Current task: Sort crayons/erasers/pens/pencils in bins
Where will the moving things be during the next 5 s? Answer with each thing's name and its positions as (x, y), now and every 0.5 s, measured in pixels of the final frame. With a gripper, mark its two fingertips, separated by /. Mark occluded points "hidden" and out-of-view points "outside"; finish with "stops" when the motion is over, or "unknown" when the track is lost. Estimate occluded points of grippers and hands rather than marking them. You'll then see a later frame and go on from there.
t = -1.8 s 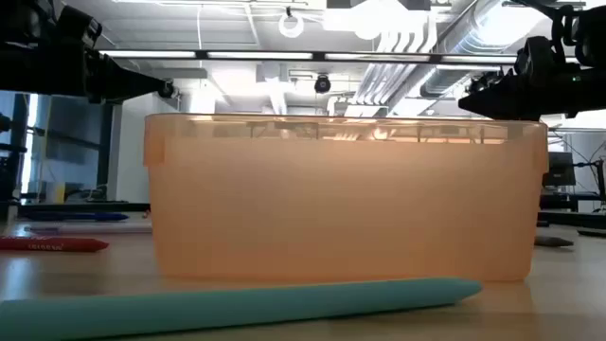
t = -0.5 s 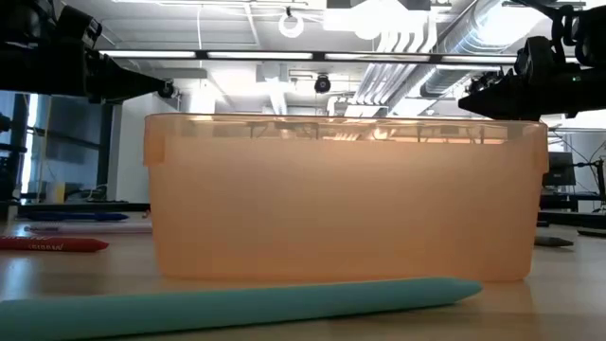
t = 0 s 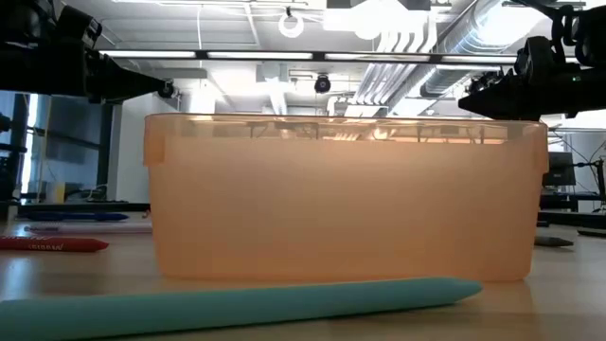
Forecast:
robot's left gripper: (167, 86)/(167, 86) (167, 85)/(167, 85) (165, 62)/(165, 62) (169, 77)/(169, 77) (190, 94)/(190, 94) (181, 123)/(181, 123) (141, 191)/(138, 188) (133, 226)/(129, 225) (122, 236)/(120, 237) (145, 206)/(144, 206) (243, 128)/(242, 128)

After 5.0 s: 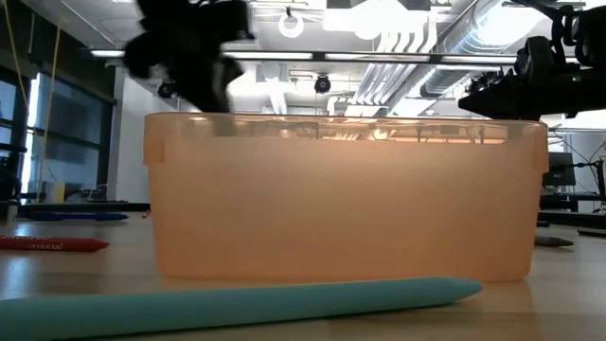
robot's left gripper: (243, 128)/(242, 128) (307, 135)/(305, 136) (313, 164)/(311, 165) (312, 189)/(310, 190) (313, 199)/(306, 203) (332, 173)/(324, 178) (310, 129)/(310, 129) (285, 102)/(285, 102) (298, 63)/(298, 63) (304, 34)/(304, 34) (309, 59)/(309, 59)

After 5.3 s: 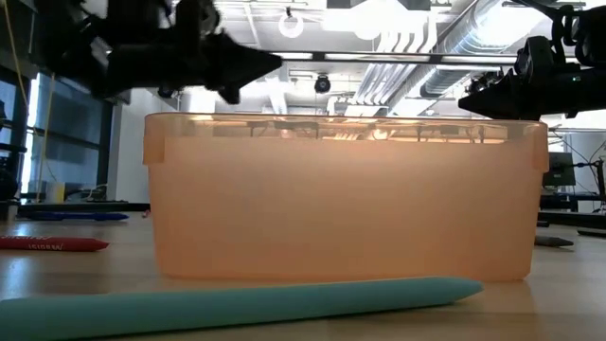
robot's left gripper: (280, 63)/(280, 63) (258, 79)/(258, 79) (257, 87)/(257, 87) (244, 100)/(244, 100) (242, 109)/(242, 109) (242, 111)/(242, 111) (242, 109)/(242, 109) (242, 108)/(242, 108) (242, 95)/(242, 95) (242, 100)/(242, 100) (242, 103)/(242, 103)
robot's right gripper: (457, 106)/(457, 106) (457, 106)/(457, 106) (457, 102)/(457, 102) (453, 120)/(453, 120) (466, 151)/(466, 151) (480, 185)/(486, 188) (490, 212)/(505, 216) (491, 227)/(505, 227) (495, 228)/(500, 228) (480, 193)/(484, 196) (399, 133)/(403, 135)

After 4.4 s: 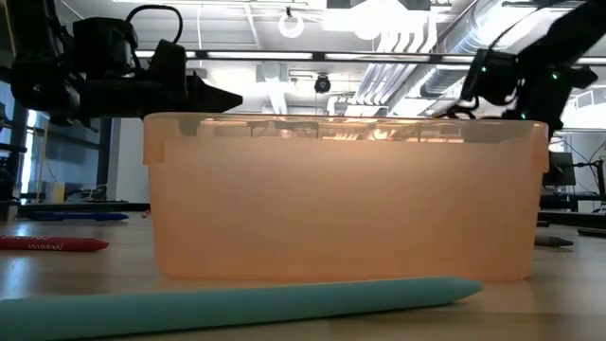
robot's right gripper: (491, 208)/(496, 210) (409, 127)/(413, 129) (395, 188)/(399, 188) (399, 210)/(403, 210) (394, 202)/(403, 201) (396, 162)/(398, 162) (466, 179)/(467, 179) (465, 194)/(472, 194) (445, 187)/(453, 186) (455, 209)/(463, 209) (453, 215)/(461, 215)

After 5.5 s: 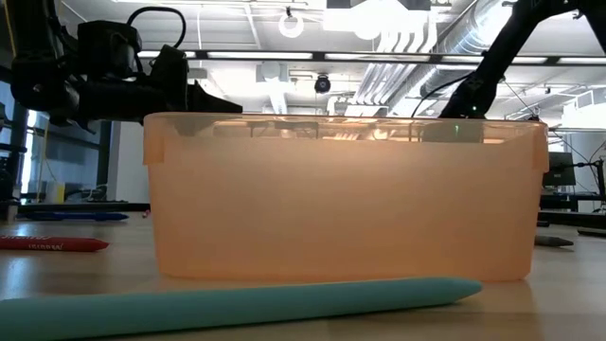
robot's right gripper: (455, 222)/(460, 222) (456, 222)/(461, 222) (455, 222)/(461, 222) (457, 222)/(458, 222) (455, 211)/(455, 211) (446, 179)/(446, 179) (440, 167)/(441, 167) (434, 185)/(434, 185) (426, 182)/(429, 183) stops

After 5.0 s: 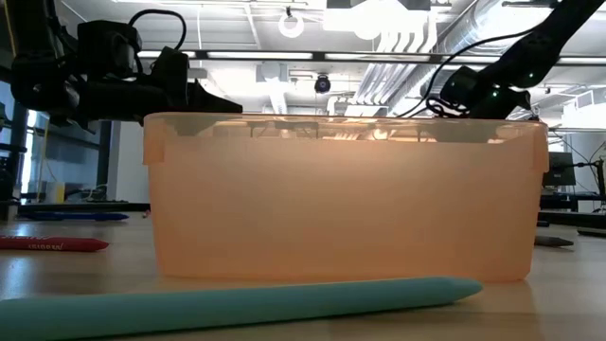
brown pencil: hidden hidden (390, 89) (380, 64) (377, 48) (375, 45) (374, 45) (340, 56) hidden hidden hidden
robot's left gripper: (242, 109)/(242, 109) (263, 101)/(263, 101) (321, 77)/(322, 70) (359, 62)/(363, 48) (369, 34)/(372, 22) (371, 26)/(372, 18) (375, 14)/(376, 10) (362, 21)/(362, 21) (276, 82)/(276, 81) (245, 149)/(245, 149) (240, 178)/(240, 179)
robot's right gripper: (426, 180)/(427, 181) (420, 137)/(421, 138) (379, 62)/(379, 64) (371, 16)/(371, 18) (373, 3)/(372, 5) outside/(372, 0) outside outside/(370, 6) (372, 28)/(374, 32) (372, 37)/(372, 37) (371, 41)/(371, 41)

